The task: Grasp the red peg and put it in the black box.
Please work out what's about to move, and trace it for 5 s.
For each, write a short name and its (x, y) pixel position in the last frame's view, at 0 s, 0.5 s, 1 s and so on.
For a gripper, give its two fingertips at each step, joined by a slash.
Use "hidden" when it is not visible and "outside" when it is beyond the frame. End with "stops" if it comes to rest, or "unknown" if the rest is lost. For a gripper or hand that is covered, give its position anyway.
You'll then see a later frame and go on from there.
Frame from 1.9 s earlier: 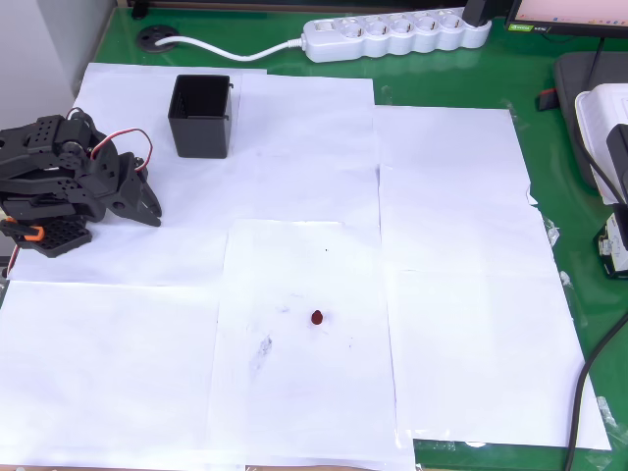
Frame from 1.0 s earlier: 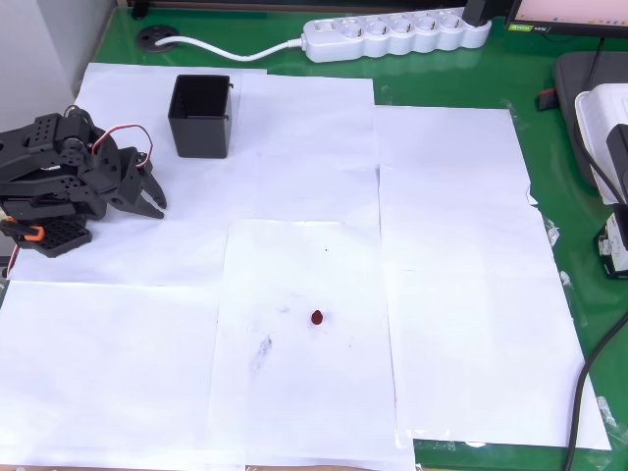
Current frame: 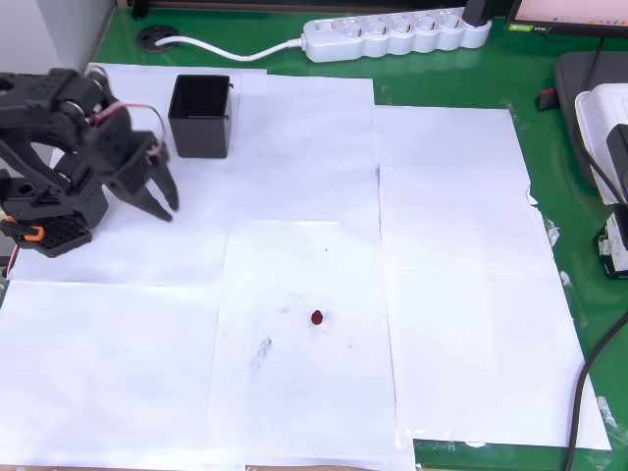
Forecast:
black robot gripper: (171, 220)/(176, 209) (203, 292)/(211, 282) (240, 309)/(247, 298) (243, 300)/(248, 290) (244, 290)/(248, 280) (242, 298)/(246, 287) (239, 305)/(245, 294) (238, 310)/(244, 300) (235, 322)/(241, 312) (242, 329)/(257, 306) (257, 321)/(276, 281)

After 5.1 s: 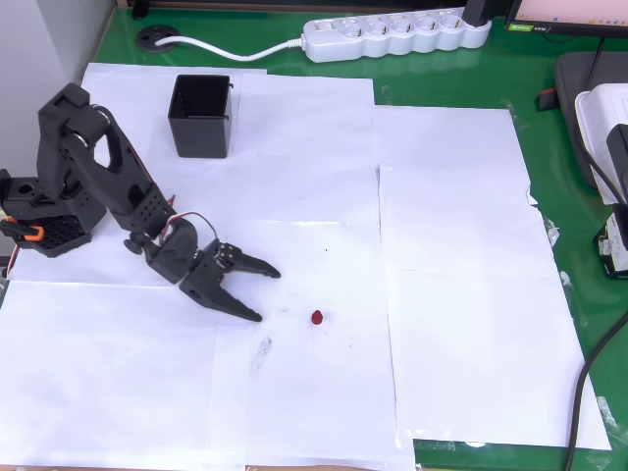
black robot gripper: (260, 319)/(280, 276) (289, 321)/(304, 277) (310, 322)/(323, 277) (313, 325)/(326, 280) (309, 336)/(324, 292) (309, 342)/(325, 300) (310, 343)/(326, 303) (311, 342)/(326, 309) (312, 340)/(324, 316) (316, 335)/(325, 316) (319, 330)/(326, 316)

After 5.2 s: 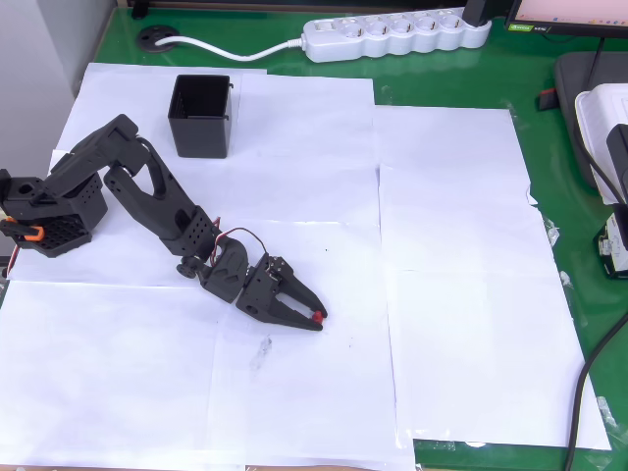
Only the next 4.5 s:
small red peg: (317, 318) (317, 282) (317, 237) (263, 148) (224, 105) (206, 87) (203, 90) hidden hidden hidden
black robot gripper: (321, 328)/(326, 316) (321, 292)/(325, 281) (321, 248)/(325, 236) (269, 158)/(269, 147) (231, 115)/(228, 104) (210, 98)/(208, 86) (204, 102)/(204, 89) (201, 106)/(201, 85) (201, 103)/(202, 76) (212, 92)/(211, 74)

